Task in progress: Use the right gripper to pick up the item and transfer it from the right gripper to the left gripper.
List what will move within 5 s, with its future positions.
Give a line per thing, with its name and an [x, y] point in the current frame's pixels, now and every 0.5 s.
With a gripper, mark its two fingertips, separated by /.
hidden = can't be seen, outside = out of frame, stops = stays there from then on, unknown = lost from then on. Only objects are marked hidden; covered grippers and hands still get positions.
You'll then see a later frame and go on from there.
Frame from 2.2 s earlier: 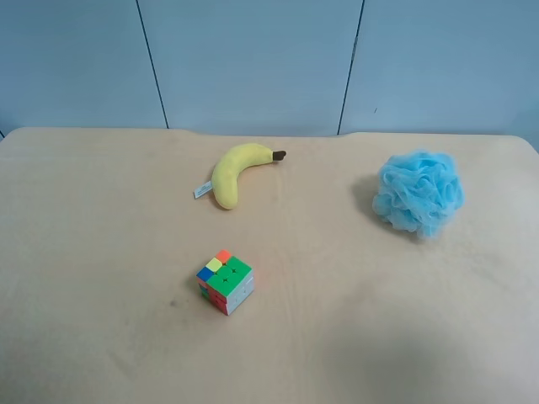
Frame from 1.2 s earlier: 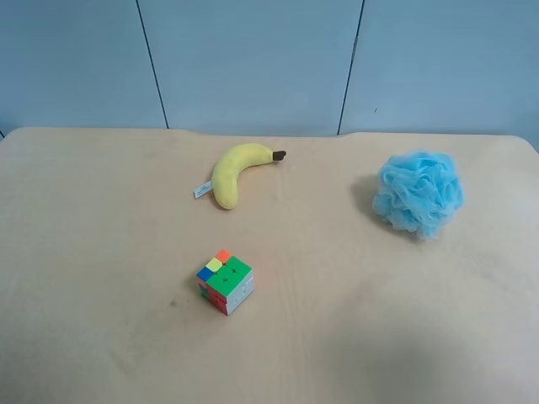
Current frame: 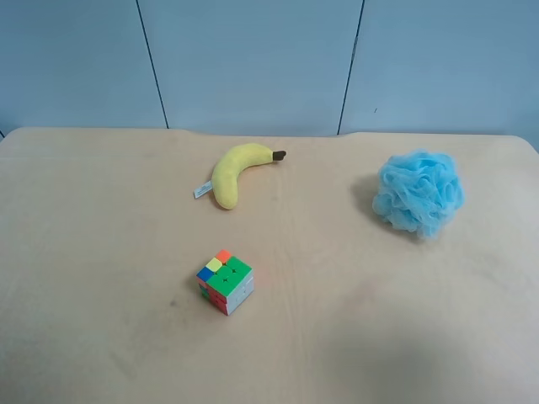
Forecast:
blue mesh bath sponge: [419, 194] [419, 194] [419, 194] [419, 194] [419, 194] [419, 194] [417, 192] [415, 192] [414, 192] [417, 186] [406, 156]
right gripper: outside outside outside [510, 148]/[514, 139] [459, 147]/[476, 145] [429, 164]/[449, 164] [414, 179]/[428, 181] [406, 179]/[419, 188] [400, 176]/[414, 188] [404, 165]/[413, 172] [395, 133]/[405, 142]

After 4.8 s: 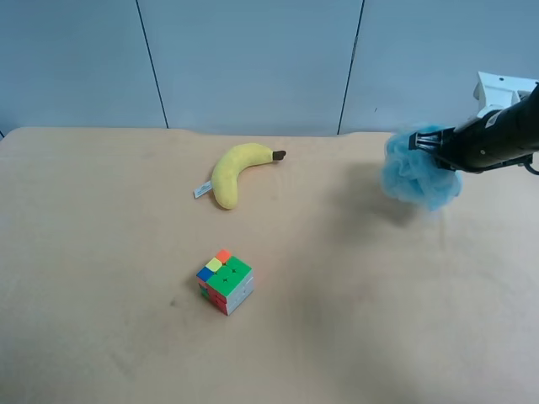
blue mesh bath sponge: [422, 167] [371, 133] [315, 103] [265, 92] [191, 60] [197, 57] [199, 56] [197, 57] [189, 52] [160, 22] [158, 19]
right gripper: [410, 143]/[419, 151] [363, 112]/[373, 121] [309, 77]/[321, 88] [265, 59]/[276, 71] [221, 13]/[218, 39] [224, 12]/[221, 37] [225, 11]/[222, 36] [224, 11]/[220, 37] [219, 8]/[215, 30] [203, 0]/[199, 1] [201, 0]/[198, 0]
left gripper: outside outside outside outside outside outside outside outside [68, 112]/[39, 117] [109, 81]/[73, 89] [129, 29]/[99, 55]

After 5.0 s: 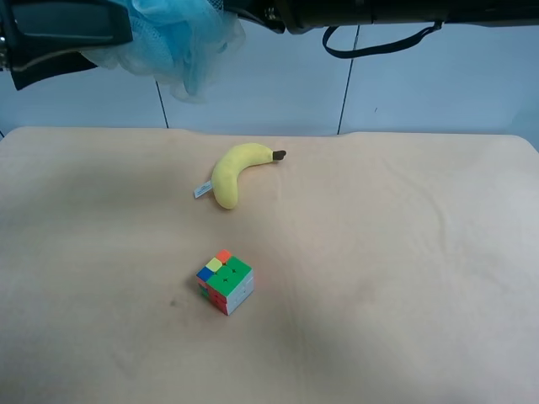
blue mesh bath sponge: [157, 19] [158, 18] [164, 17] [166, 18] [167, 16] stops
right gripper: [201, 0]/[198, 0] [201, 0]/[198, 0] [203, 0]/[199, 0] [203, 0]/[200, 0] [203, 0]/[200, 0] [203, 0]/[200, 0] [203, 0]/[200, 0] [202, 0]/[219, 6] outside outside outside
left gripper: [131, 25]/[101, 52] [130, 1]/[96, 29] [187, 31]/[141, 45] [196, 45]/[150, 47] [187, 37]/[158, 40] [173, 42]/[163, 40] stops

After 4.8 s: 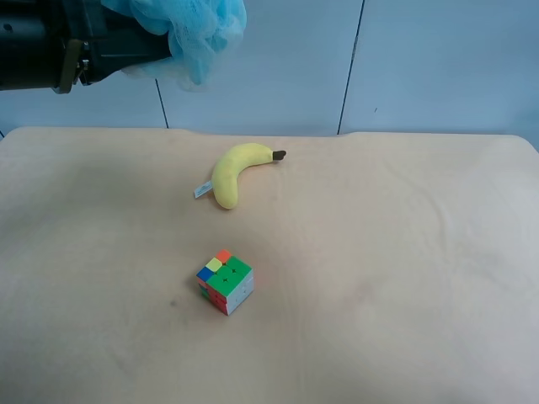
blue mesh bath sponge: [168, 14] [168, 14] [168, 14] [168, 14] [168, 14] [168, 14] [168, 14] [168, 14] [168, 14] [160, 14] [130, 15]
left gripper: [171, 42]/[163, 40] [171, 42]/[163, 40] [171, 42]/[163, 40] [171, 42]/[163, 40] [171, 42]/[163, 40] [171, 42]/[163, 40] [171, 42]/[163, 40] [171, 42]/[163, 40] [171, 42]/[163, 40] [166, 43]/[157, 41] [144, 47]/[136, 45]

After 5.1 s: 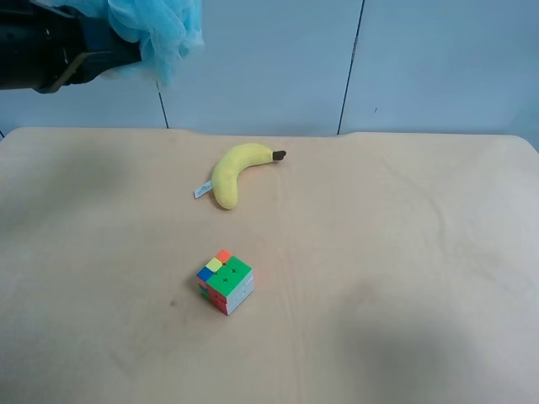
blue mesh bath sponge: [125, 15] [72, 33] [70, 109] [86, 139] [100, 163] [110, 178] [107, 184] [101, 189] stops
left gripper: [141, 48]/[132, 45] [86, 60]/[79, 62] [91, 122]/[81, 134] [105, 146]/[94, 161] [114, 165]/[101, 177] [116, 173]/[101, 178] [121, 174]/[105, 173] [108, 136]/[91, 139] [79, 87]/[68, 89] [36, 47]/[27, 41] [10, 104]/[4, 94]

